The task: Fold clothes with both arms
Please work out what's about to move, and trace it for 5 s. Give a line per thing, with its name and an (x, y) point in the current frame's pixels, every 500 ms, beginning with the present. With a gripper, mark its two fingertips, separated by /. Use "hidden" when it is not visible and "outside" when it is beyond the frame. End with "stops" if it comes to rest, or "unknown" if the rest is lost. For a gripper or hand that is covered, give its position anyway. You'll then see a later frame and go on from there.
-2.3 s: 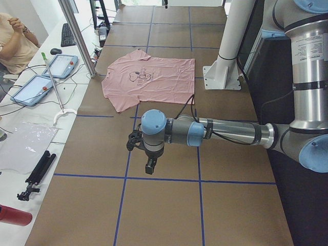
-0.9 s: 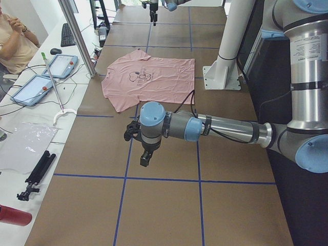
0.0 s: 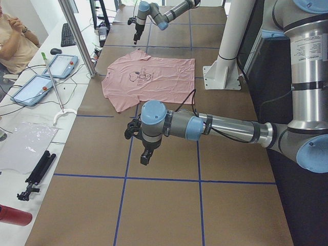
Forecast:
robot's left gripper: (147, 162)/(155, 146) (146, 161)/(155, 145) (146, 160)/(155, 144) (146, 160)/(155, 144) (147, 159)/(155, 143) (147, 158)/(155, 142) (147, 155)/(156, 140) (145, 148)/(152, 131) (134, 130)/(140, 115) (126, 111)/(129, 99) (116, 114)/(120, 103)
robot's right gripper: (135, 47)/(138, 42) (135, 51)/(139, 47) (136, 52)/(139, 48) (137, 52)/(139, 50) (138, 51)/(138, 51) (133, 53)/(133, 53) (131, 63)/(132, 62) (131, 67)/(134, 63) (134, 60)/(138, 57) (140, 50)/(144, 48) (142, 48)/(146, 46)

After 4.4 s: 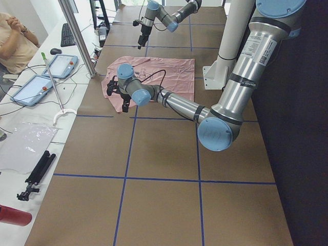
robot's left gripper: (127, 112)/(130, 100) (117, 113)/(121, 102) (115, 116)/(118, 106) (117, 115)/(119, 108) (118, 112)/(119, 110) (118, 100)/(118, 100) (126, 87)/(126, 87) (123, 87)/(124, 87) (125, 85)/(126, 77) (139, 82)/(139, 73) (141, 83)/(141, 75)
robot's right gripper: (139, 50)/(143, 48) (142, 48)/(145, 46) (146, 44)/(150, 42) (147, 43)/(151, 41) (148, 43)/(151, 41) (148, 43)/(152, 41) (149, 44)/(153, 42) (150, 44)/(154, 42) (153, 47)/(156, 45) (166, 60)/(170, 57) (179, 62)/(185, 59)

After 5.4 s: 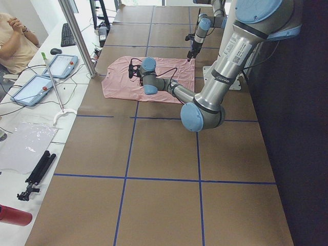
robot's left gripper: (141, 84)/(141, 75) (141, 84)/(141, 75) (141, 84)/(141, 75) (141, 84)/(141, 75) (145, 80)/(144, 71) (170, 87)/(167, 78) (183, 101)/(179, 94) (186, 105)/(183, 98) (191, 106)/(187, 99) stops
robot's right gripper: (189, 62)/(194, 59) (192, 63)/(197, 59) (192, 63)/(196, 60) (193, 62)/(195, 61) (194, 61)/(195, 61) stops

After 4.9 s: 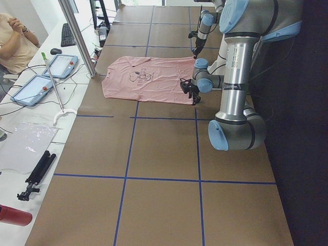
pink T-shirt: (149, 80) (149, 80) (149, 79) (151, 79) (158, 79) (154, 78) (146, 78) (141, 78) (139, 78) stops
robot's left gripper: (194, 105)/(190, 99) (194, 106)/(190, 100) (194, 104)/(192, 102) (198, 96)/(197, 96) (208, 87)/(208, 87) (183, 81)/(183, 81) (155, 74)/(155, 74) (147, 75)/(146, 75) (143, 78)/(143, 78) (130, 83)/(130, 83) (117, 90)/(117, 90)
robot's right gripper: (195, 59)/(195, 59) (195, 59)/(195, 59) (195, 59)/(195, 59) (195, 57)/(195, 57) (198, 48)/(198, 48) (175, 50)/(175, 50) (157, 36)/(157, 36) (143, 37)/(143, 37) (132, 40)/(132, 40) (126, 47)/(126, 47) (126, 54)/(126, 54)

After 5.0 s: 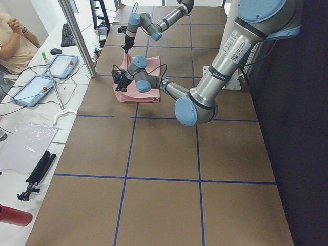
pink T-shirt: (138, 79) (137, 80) (137, 81) (136, 82) (136, 82) (136, 82) (136, 83) (136, 83) (140, 81) (148, 78) (160, 74)
robot's left gripper: (117, 91)/(117, 90) (115, 95)/(115, 95) (116, 100)/(116, 99) (118, 100)/(117, 98) (121, 96)/(121, 94) (122, 94)/(121, 91) (122, 93)/(122, 91) (122, 93)/(122, 91) (122, 93)/(122, 91) (123, 91)/(123, 89) (132, 82)/(132, 80)
robot's right gripper: (126, 54)/(126, 54) (125, 57)/(125, 57) (124, 58)/(126, 57) (126, 59)/(130, 57) (146, 60)/(150, 58) (152, 61)/(157, 59) (153, 60)/(158, 58) (153, 60)/(158, 59) (158, 60)/(158, 59) (179, 52)/(179, 52) (199, 52)/(199, 51)

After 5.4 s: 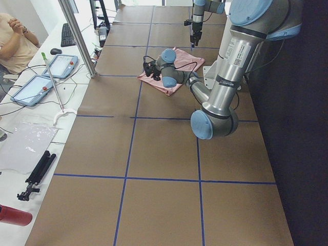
pink T-shirt: (171, 71) (171, 70) (170, 70) (170, 70) (169, 70) (163, 74) (154, 80) (150, 83) stops
robot's left gripper: (157, 80)/(156, 77) (171, 91)/(169, 87) (172, 94)/(170, 90) (170, 95)/(169, 92) (165, 93)/(165, 93) (140, 91)/(140, 91) (117, 88)/(117, 88) (120, 83)/(120, 78) (126, 77)/(125, 72) stops
robot's right gripper: (187, 46)/(191, 45) (167, 42)/(174, 41) (165, 42)/(172, 41) (164, 44)/(171, 43) (163, 44)/(170, 43) (162, 42)/(169, 41) (164, 44)/(171, 44) (171, 60)/(177, 58) (170, 68)/(176, 66) (172, 72)/(177, 69) (174, 73)/(179, 70)

